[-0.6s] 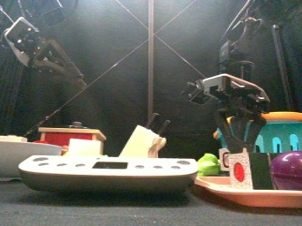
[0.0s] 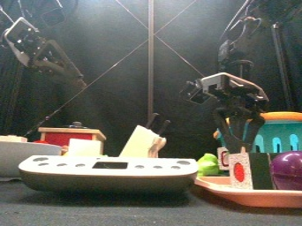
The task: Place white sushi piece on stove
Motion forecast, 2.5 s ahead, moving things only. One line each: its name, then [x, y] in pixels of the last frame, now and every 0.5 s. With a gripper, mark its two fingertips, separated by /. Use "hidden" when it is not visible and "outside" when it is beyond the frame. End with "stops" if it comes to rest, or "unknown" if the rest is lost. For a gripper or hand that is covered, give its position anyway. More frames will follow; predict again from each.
white sushi piece: [231, 159] [230, 158] [178, 135] [143, 123] [136, 131] [131, 141]
right gripper: [235, 157]/[245, 158] [233, 156]/[244, 157] [179, 130]/[189, 139] [144, 117]/[154, 130] [136, 126]/[146, 138] [134, 127]/[147, 145]

